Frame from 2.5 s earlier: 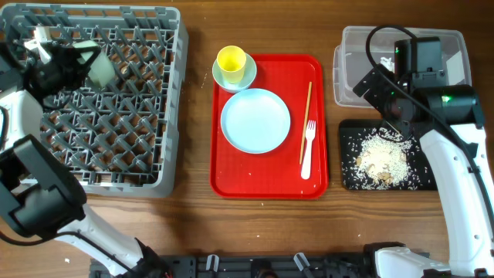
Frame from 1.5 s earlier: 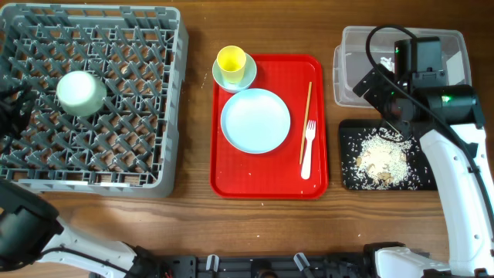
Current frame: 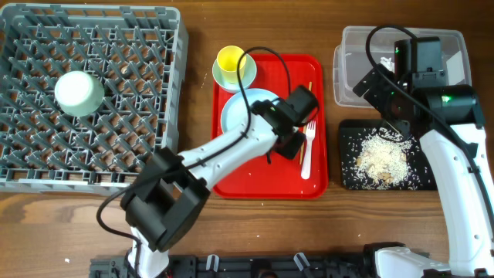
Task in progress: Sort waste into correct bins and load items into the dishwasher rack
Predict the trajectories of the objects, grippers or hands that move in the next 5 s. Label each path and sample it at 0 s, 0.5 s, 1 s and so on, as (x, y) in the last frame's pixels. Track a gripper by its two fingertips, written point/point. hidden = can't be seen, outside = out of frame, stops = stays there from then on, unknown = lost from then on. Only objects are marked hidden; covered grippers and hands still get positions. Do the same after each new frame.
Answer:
light blue plate: (255, 120) (253, 120) (250, 119) (248, 122) (204, 90) (163, 63) (153, 69) (159, 79) (162, 79) (161, 78) (156, 77)
robot's left gripper: (279, 139)/(292, 147) (274, 140)/(283, 147) (273, 142)/(273, 142) (272, 149)/(272, 149) (231, 102)/(231, 102) (194, 67)/(194, 67) (200, 61)/(200, 61) (182, 51)/(182, 51) (129, 61)/(129, 61) (140, 81)/(140, 81) (141, 89)/(141, 89)

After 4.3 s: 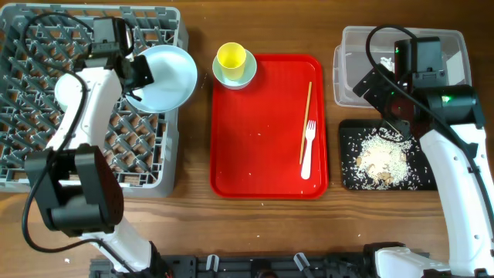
light blue plate: (161, 79) (160, 77) (151, 76) (148, 80) (142, 83) (134, 84) (138, 84) stops
robot's left gripper: (139, 79)/(139, 79) (139, 82)/(139, 82) (140, 88)/(140, 88) (83, 40)/(88, 39) (170, 74)/(170, 74) (137, 75)/(145, 73) (191, 57)/(217, 56) (227, 52)/(252, 63) (229, 64)/(249, 75) (235, 72)/(237, 73) (232, 70)/(232, 70)

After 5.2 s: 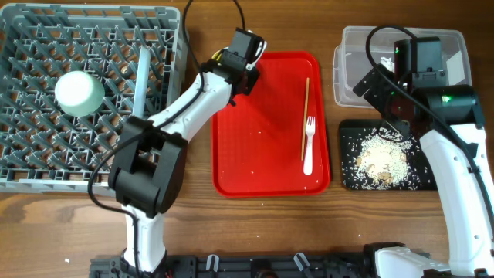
yellow cup: (225, 62) (155, 30) (105, 32) (87, 85) (84, 107) (85, 113) (83, 114) (84, 114) (84, 117) (83, 120) (83, 122)
robot's left gripper: (240, 68)/(240, 68) (207, 21)/(208, 21) (77, 45)/(77, 45) (68, 87)/(68, 87) (81, 98)/(81, 97) (68, 121)/(66, 115) (43, 122)/(43, 121) (104, 69)/(104, 69) (85, 90)/(85, 90) (77, 101)/(77, 101) (77, 102)/(77, 102)

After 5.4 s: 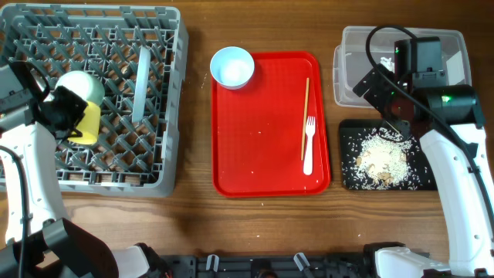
yellow cup: (83, 123) (82, 133) (81, 142) (81, 144) (81, 134) (81, 127) (81, 126) (83, 125) (79, 124) (62, 152) (57, 147)
robot's left gripper: (79, 110)/(79, 110) (80, 121)/(80, 121) (74, 123)/(74, 123) (77, 162)/(77, 162) (66, 148)/(66, 148) (64, 136)/(64, 136) (40, 119)/(40, 119) (79, 102)/(79, 102) (66, 112)/(66, 112) (64, 127)/(64, 127) (66, 116)/(66, 116)

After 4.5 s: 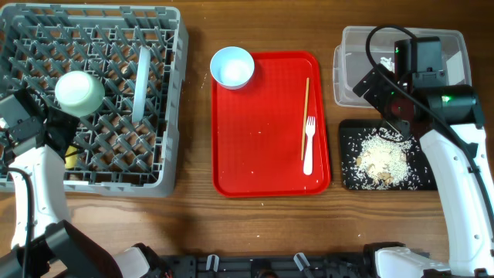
yellow cup: (62, 152) (57, 147) (52, 145) (43, 144) (34, 144) (32, 144) (33, 145) (36, 147) (27, 148) (14, 151) (32, 107)
robot's left gripper: (64, 127)/(64, 127) (66, 116)/(66, 116) (49, 140)/(49, 140) (38, 141)/(38, 141) (0, 132)/(8, 108) outside/(8, 132) (2, 140)/(20, 121) (43, 137)/(46, 131) (22, 148)/(28, 140) (23, 137)/(23, 136) (36, 95)/(36, 95)

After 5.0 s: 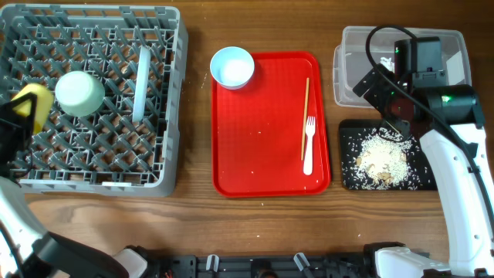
yellow cup: (32, 107) (96, 103) (91, 108) (86, 114) (83, 124) (84, 137) (85, 139) (84, 140) (82, 142) (84, 144) hidden
robot's left gripper: (36, 95)/(36, 95) (98, 93)/(98, 93) (99, 99)/(99, 99) (87, 109)/(86, 107) (73, 130)/(70, 122) (49, 143)/(49, 140) (98, 102)/(98, 102) (91, 119)/(91, 119) (63, 138)/(63, 138) (83, 100)/(84, 85) (228, 93)/(255, 101)

